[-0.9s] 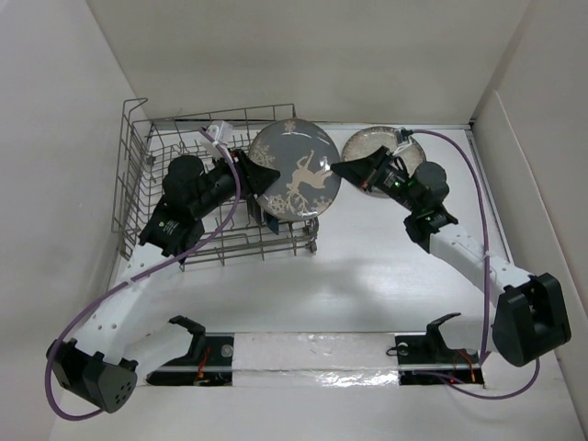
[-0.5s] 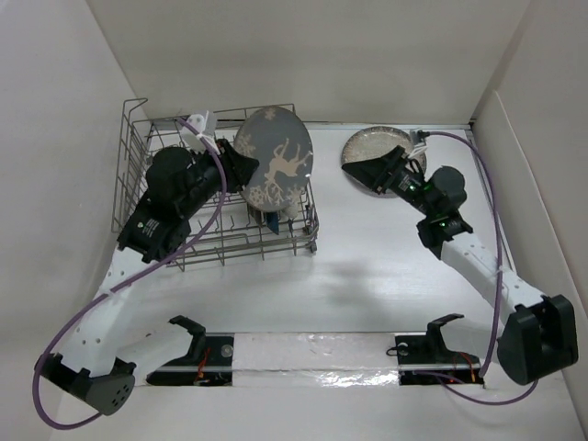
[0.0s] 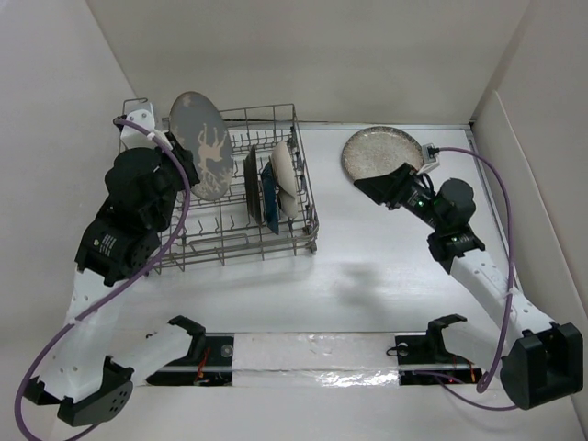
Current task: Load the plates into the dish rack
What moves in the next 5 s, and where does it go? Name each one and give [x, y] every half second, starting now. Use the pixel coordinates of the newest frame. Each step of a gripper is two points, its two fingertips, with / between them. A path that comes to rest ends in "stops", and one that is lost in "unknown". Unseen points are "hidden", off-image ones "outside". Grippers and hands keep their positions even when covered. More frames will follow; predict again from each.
gray plate with deer pattern: [200, 146] [209, 179] [227, 188] [238, 193] stops
large speckled beige plate: [383, 160] [383, 160] [383, 160] [383, 160] [383, 160] [383, 160] [383, 160] [383, 158] [383, 177] [395, 180] [397, 164]
robot's left gripper: [182, 152]/[190, 151] [191, 178]/[199, 177] [213, 178]/[220, 178] [224, 192]/[230, 192] [227, 191]/[238, 191] [224, 184]/[248, 184] [212, 175]/[239, 174] [219, 178]/[245, 177] [229, 170]/[251, 172] [304, 170]/[324, 176] [345, 145]/[370, 151]
robot's right gripper: [355, 180]/[362, 182] [357, 188]/[364, 189] [357, 189]/[364, 190] [356, 191]/[363, 192] [361, 191]/[369, 196] [402, 182]/[411, 197] [406, 183]/[411, 193] [411, 184]/[411, 184] [409, 209]/[409, 209] [416, 211]/[416, 211] [418, 198]/[418, 198]

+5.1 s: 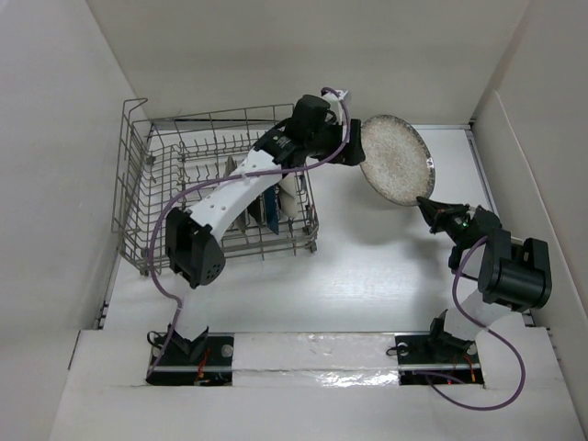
large speckled beige plate: [397, 160] [395, 160] [390, 153] [349, 145] [243, 104] [168, 141] [190, 177] [196, 187] [199, 195] stops
robot's left gripper: [337, 152]/[364, 157] [345, 155]/[372, 158] [363, 153]/[369, 153] [333, 139]/[339, 139] [201, 91]/[207, 89] [138, 138]/[146, 135] [165, 172]/[172, 171] [176, 174]/[184, 174] [183, 184]/[190, 183] [161, 163]/[203, 154] [132, 153]/[175, 139]
robot's right gripper: [417, 197]/[417, 197] [415, 197]/[415, 197] [404, 195]/[404, 195] [398, 177]/[390, 192] [393, 170]/[397, 177] [381, 176]/[386, 185] [381, 177]/[385, 185] [380, 177]/[385, 185] [378, 180]/[383, 188] [378, 179]/[384, 187] [382, 182]/[382, 182]

